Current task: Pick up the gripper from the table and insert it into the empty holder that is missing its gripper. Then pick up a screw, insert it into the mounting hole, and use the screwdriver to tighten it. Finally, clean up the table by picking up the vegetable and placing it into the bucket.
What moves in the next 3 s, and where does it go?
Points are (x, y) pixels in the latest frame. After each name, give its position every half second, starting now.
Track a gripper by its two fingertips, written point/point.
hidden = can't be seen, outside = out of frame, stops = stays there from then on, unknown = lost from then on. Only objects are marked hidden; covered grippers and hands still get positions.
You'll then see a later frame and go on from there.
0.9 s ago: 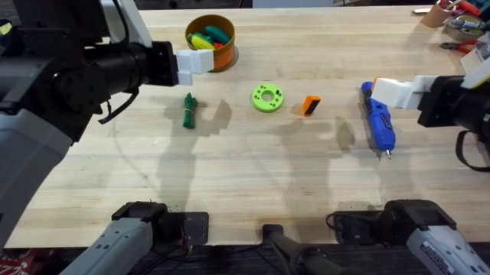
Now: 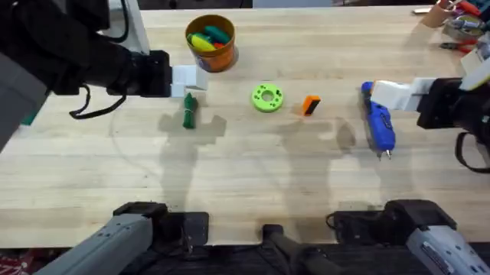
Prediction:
left gripper: (204, 83)/(155, 84) (209, 99)/(164, 94) (213, 115)/(175, 107) (201, 116)/(183, 109) (197, 115)/(185, 109) (183, 97)/(176, 93) (173, 80)/(162, 79)

